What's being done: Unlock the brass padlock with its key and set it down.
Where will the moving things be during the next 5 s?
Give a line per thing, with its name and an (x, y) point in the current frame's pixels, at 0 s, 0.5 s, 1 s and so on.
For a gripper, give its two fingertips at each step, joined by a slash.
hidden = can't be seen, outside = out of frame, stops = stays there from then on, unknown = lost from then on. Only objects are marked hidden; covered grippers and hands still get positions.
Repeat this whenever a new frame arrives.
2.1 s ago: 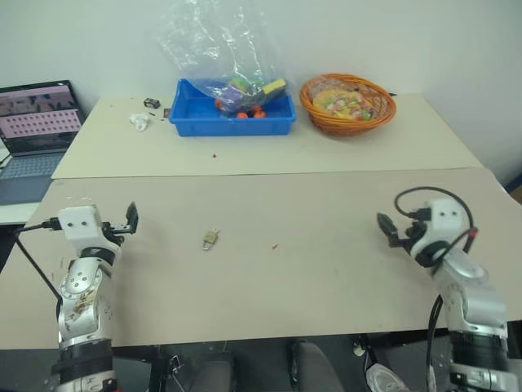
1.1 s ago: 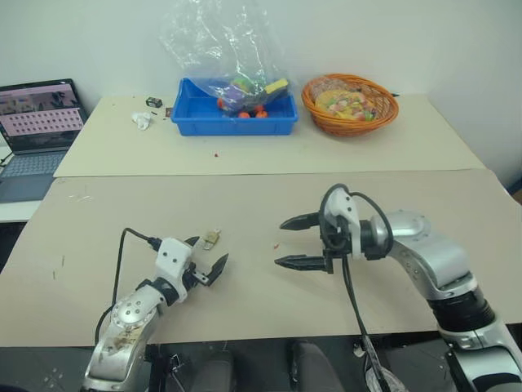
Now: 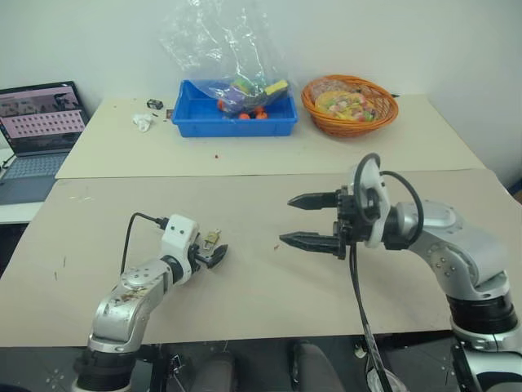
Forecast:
brass padlock: (210, 240) (210, 240) (210, 238) (210, 237) (224, 225) (233, 220) (237, 224) (234, 222) (229, 216) (226, 219) (228, 221)
small metal key: (217, 231) (217, 231) (216, 230) (215, 229) (238, 223) (248, 218) (252, 222) (250, 220) (245, 215) stops
left gripper: (200, 234)/(228, 245) (199, 233)/(226, 243) (204, 232)/(217, 237) (205, 231)/(217, 235) (231, 216)/(232, 228) (241, 211)/(242, 223) (245, 215)/(245, 227) (242, 212)/(243, 225) (237, 207)/(238, 220) (233, 211)/(234, 223) (235, 212)/(236, 225)
right gripper: (279, 237)/(287, 203) (278, 232)/(288, 199) (281, 228)/(292, 195) (281, 227)/(292, 194) (290, 212)/(300, 191) (267, 239)/(272, 217) (253, 233)/(260, 210) (248, 224)/(251, 214) (244, 216)/(244, 213) (237, 215)/(239, 216) (237, 213)/(239, 216)

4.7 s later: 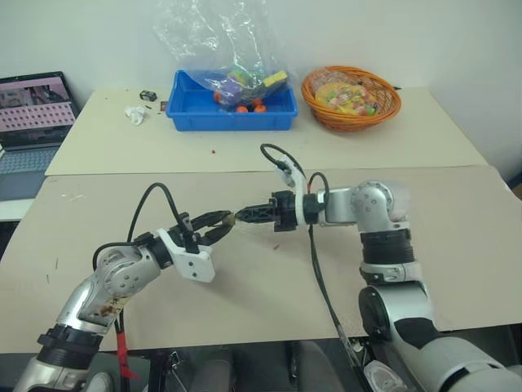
brass padlock: (224, 220) (230, 222) (234, 223) (234, 223) (233, 224) (233, 225) (233, 225) (233, 223) (233, 222) (239, 217) (252, 209)
small metal key: (239, 216) (245, 220) (250, 222) (250, 221) hidden hidden hidden hidden hidden hidden hidden
left gripper: (232, 212)/(232, 225) (238, 213)/(239, 226) (242, 214)/(244, 227) (241, 214)/(244, 227) (241, 216)/(243, 229) (241, 216)/(242, 229) (241, 216)/(242, 229) (241, 215)/(242, 229) (240, 212)/(243, 230) (238, 204)/(246, 238) (235, 216)/(246, 231)
right gripper: (235, 215)/(237, 217) (239, 212)/(241, 216) (238, 212)/(243, 217) (233, 217)/(239, 221) (231, 223)/(238, 225) (230, 225)/(235, 225) (231, 225)/(234, 225) (233, 224)/(235, 224) (236, 221)/(238, 222) (244, 216)/(246, 218) (257, 209)/(258, 209)

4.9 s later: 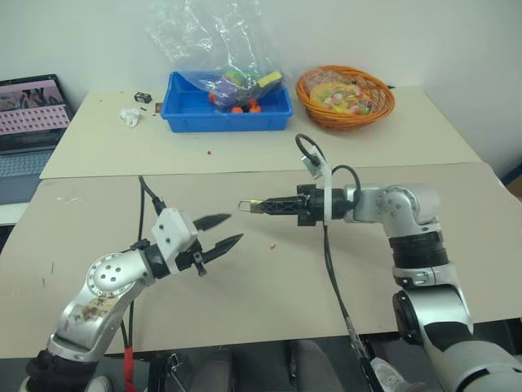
brass padlock: (251, 207) (255, 217) (256, 218) (258, 218) (259, 224) (254, 219) (258, 224) (268, 238) (278, 252) stops
left gripper: (232, 215)/(244, 234) (250, 220)/(252, 223) (251, 219)/(253, 221) (252, 216)/(254, 219) (251, 216)/(253, 218) (250, 215)/(252, 218) (248, 220)/(250, 222) (246, 229)/(247, 231) (244, 238)/(244, 240) (241, 240)/(242, 243) (238, 243)/(240, 246)
right gripper: (255, 207)/(257, 207) (263, 216)/(264, 217) (263, 217)/(265, 218) (264, 216)/(266, 218) (265, 222)/(267, 221) (260, 217)/(261, 216) (262, 220)/(264, 220) (271, 233)/(273, 235) (280, 246)/(283, 249) (294, 252)/(297, 245) (313, 256)/(315, 233)

